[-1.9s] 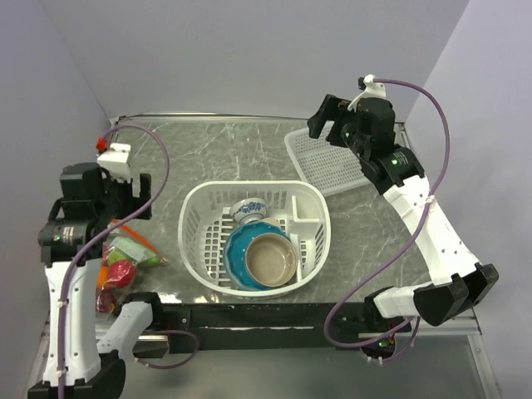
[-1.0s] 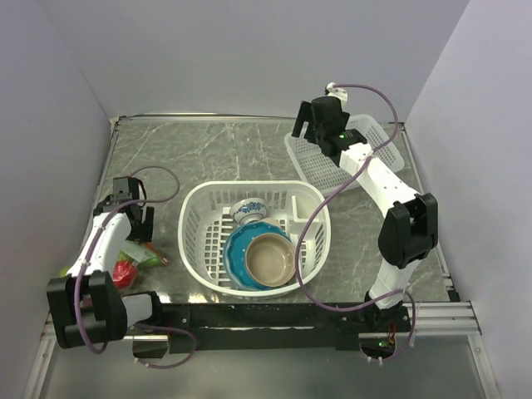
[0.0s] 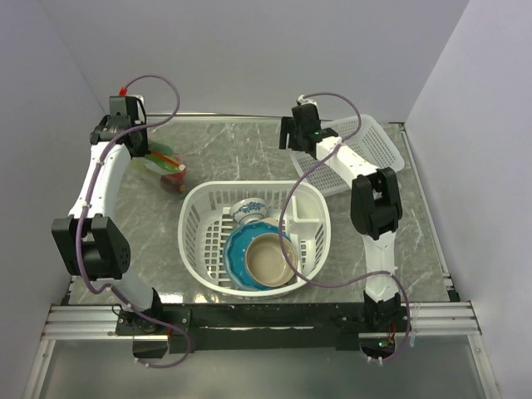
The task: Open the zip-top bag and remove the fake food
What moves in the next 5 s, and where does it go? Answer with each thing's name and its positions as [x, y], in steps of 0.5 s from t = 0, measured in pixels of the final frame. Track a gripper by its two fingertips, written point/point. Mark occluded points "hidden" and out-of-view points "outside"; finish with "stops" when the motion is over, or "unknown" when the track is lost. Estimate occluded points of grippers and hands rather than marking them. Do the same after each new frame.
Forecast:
clear zip-top bag of fake food: [158, 166] [148, 188] [144, 191] [150, 185] [154, 185] [155, 185] [159, 184] [156, 185] [158, 182] [169, 175] [195, 155]
shallow white perforated basket: [346, 155] [344, 154] [339, 153] [329, 152] [324, 151] stops
green fake chili pepper: [160, 149] hidden hidden [163, 170] hidden [164, 173] [167, 173] [166, 171] [167, 171] hidden hidden
robot's left gripper: [138, 153]/[138, 153] [140, 157]/[140, 157] [140, 155]/[140, 155] [144, 154]/[144, 154] [145, 151]/[145, 151] [148, 152]/[148, 152] [152, 153]/[152, 153] [153, 153]/[153, 153] [134, 139]/[165, 141] [144, 100]/[173, 114] [148, 123]/[166, 138]
robot's right gripper: [283, 144]/[304, 145] [277, 134]/[287, 135] [277, 149]/[288, 149] [242, 126]/[251, 128] [194, 159]/[212, 154] [167, 160]/[179, 151] [171, 171]/[181, 166] [168, 178]/[174, 175] [174, 173]/[174, 173] [174, 157]/[174, 157] [173, 136]/[173, 136]

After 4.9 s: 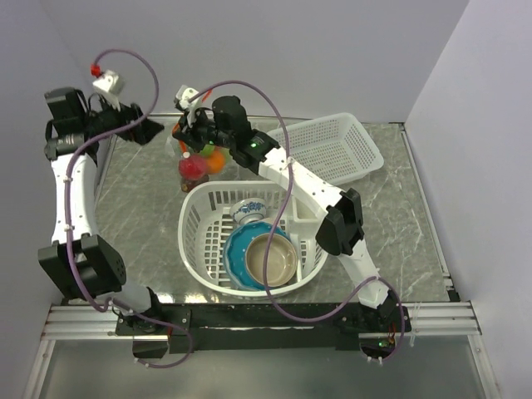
clear zip-top bag of fake food: [199, 154] [171, 164] [167, 190] [157, 207] [161, 198] [155, 205] [151, 212] [150, 196] [155, 177] [167, 169] [170, 167]
small green fake lime: [207, 150] hidden hidden [155, 196] [164, 187] hidden hidden hidden [161, 165] hidden hidden
green fake chili pepper: hidden hidden hidden [151, 215] [163, 210] [153, 213] [148, 216] [145, 203] [148, 188] [160, 182] [164, 181]
robot's left gripper: [141, 114]/[162, 126] [121, 120]/[145, 148] [120, 129]/[141, 161] [134, 151]/[150, 183] [165, 163]/[171, 197] [163, 170]/[166, 197] [165, 193]/[165, 194] [135, 171]/[135, 171] [149, 151]/[149, 151] [165, 153]/[165, 153] [168, 155]/[168, 155]
robot's right gripper: [173, 135]/[173, 135] [173, 145]/[173, 145] [162, 222]/[162, 222] [181, 194]/[181, 194] [180, 184]/[180, 184] [176, 202]/[176, 202] [171, 185]/[171, 185] [183, 162]/[201, 138] [202, 154]/[203, 139] [205, 155]/[201, 137] [189, 155]/[189, 136]

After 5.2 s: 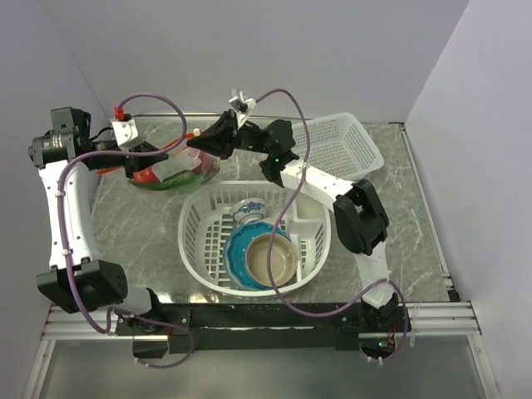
clear zip-top bag of fake food: [170, 166] [170, 172] [169, 191] [170, 196] [170, 195] [178, 186] [186, 176] [181, 180] [181, 180] [180, 180] [190, 168]
small green fake lime: hidden hidden [161, 183] [160, 191] [160, 189] [165, 182] [171, 173] [170, 176] [169, 176] [167, 176] [176, 163]
green fake chili pepper: [165, 181] [170, 188] [174, 199] [180, 198] [178, 199] [183, 194] [187, 188] [183, 192] [183, 193] [181, 193] [187, 183]
robot's left gripper: [168, 155]/[168, 155] [163, 132]/[175, 161] [175, 128]/[182, 151] [186, 141]/[190, 154] [186, 150]/[188, 158] [181, 138]/[190, 161] [184, 133]/[191, 153] [186, 136]/[190, 144] [188, 140]/[190, 144] [189, 144]/[189, 144] [173, 155]/[173, 155]
robot's right gripper: [188, 142]/[188, 142] [188, 151]/[188, 151] [172, 165]/[172, 165] [170, 156]/[170, 156] [171, 161]/[171, 161] [182, 148]/[182, 148] [182, 148]/[182, 148] [181, 150]/[181, 150] [180, 152]/[180, 152] [182, 152]/[182, 152] [196, 136]/[196, 136]

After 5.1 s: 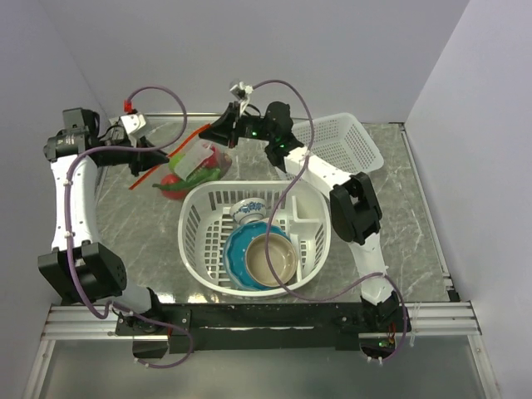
clear zip-top bag of fake food: [191, 166] [198, 161] [196, 154] [207, 157] [215, 160] [211, 161] [213, 161] [214, 161] [215, 164] stops
small green fake lime: [178, 161] [184, 155] [185, 148] [204, 154] [218, 158] [218, 160] [219, 162] [223, 167] [229, 173] [234, 174] [237, 173]
green fake chili pepper: [188, 181] [191, 175] [188, 162] hidden hidden hidden hidden hidden hidden hidden hidden
robot's left gripper: [168, 158]/[168, 158] [142, 173]/[142, 173] [144, 148]/[144, 149] [165, 144]/[165, 145] [194, 177]/[195, 177] [194, 169]/[194, 169] [194, 170]/[194, 170] [180, 146]/[196, 159] [172, 137]/[189, 141] [199, 153]/[199, 154] [194, 163]/[194, 163]
robot's right gripper: [199, 133]/[199, 133] [209, 126]/[209, 126] [211, 117]/[211, 117] [226, 121]/[226, 121] [239, 131]/[261, 128] [218, 159]/[222, 156] [212, 162]/[229, 152] [211, 161]/[232, 149] [219, 176]/[239, 165] [220, 174]/[241, 165] [224, 183]/[244, 174]

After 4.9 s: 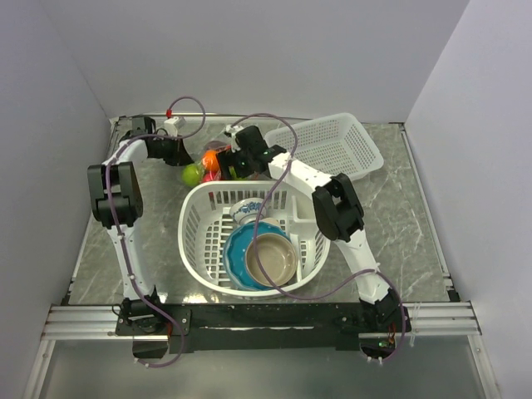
clear zip-top bag of fake food: [216, 165] [216, 165] [218, 165] [223, 165] [229, 166] [218, 164] [194, 163] [202, 164] [194, 155] [190, 160] [183, 164]
small green fake lime: [236, 173] [246, 174] [270, 171] [305, 165] [300, 180] [294, 172] [293, 172] hidden hidden [293, 172] [293, 172]
green fake chili pepper: hidden [230, 175] [232, 175] [235, 175] [243, 174] [231, 171] [209, 165] hidden hidden [201, 177] [209, 173]
robot's left gripper: [194, 163]/[194, 163] [189, 164]/[189, 164] [179, 170]/[179, 170] [177, 150]/[194, 154] [203, 166]/[214, 170] [184, 165]/[184, 165] [171, 167]/[171, 167] [178, 167]/[178, 167] [182, 131]/[182, 131] [177, 155]/[177, 155] [174, 166]/[174, 166]
robot's right gripper: [223, 180]/[243, 171] [229, 186]/[242, 180] [254, 143]/[271, 138] [290, 143]/[315, 145] [265, 136]/[291, 132] [244, 141]/[267, 133] [225, 158]/[241, 149] [226, 159]/[237, 152] [238, 166]/[251, 160] [234, 161]/[246, 154] [226, 165]/[238, 157]

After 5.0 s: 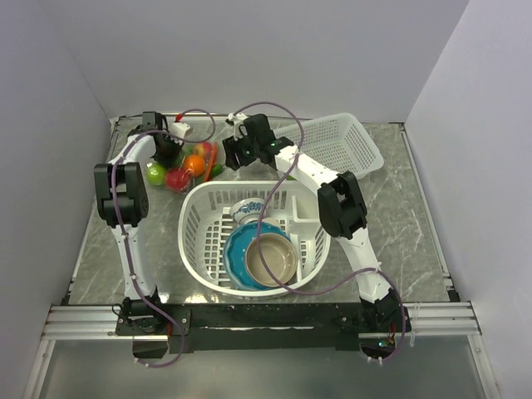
clear zip-top bag of fake food: [183, 165] [191, 166] [193, 165] [195, 165] [198, 166] [200, 166] [213, 161] [211, 164] [212, 165] [209, 164] [208, 163]
green fake chili pepper: [209, 173] hidden [221, 177] hidden hidden hidden [257, 148] [284, 136] [325, 159] [324, 159] [317, 157]
robot's left gripper: [174, 166]/[174, 166] [186, 167]/[186, 167] [184, 164]/[184, 164] [188, 165]/[188, 165] [190, 161]/[190, 161] [187, 160]/[187, 160] [180, 158]/[180, 158] [173, 163]/[173, 163] [176, 166]/[176, 166] [175, 164]/[175, 164] [178, 169]/[178, 169]
robot's right gripper: [226, 165]/[238, 158] [212, 180]/[226, 167] [231, 184]/[246, 168] [227, 178]/[242, 163] [230, 191]/[241, 177] [240, 188]/[243, 185] [254, 153]/[259, 150] [289, 141]/[296, 139] [293, 144]/[318, 140] [244, 158]/[257, 151] [238, 175]/[256, 165]

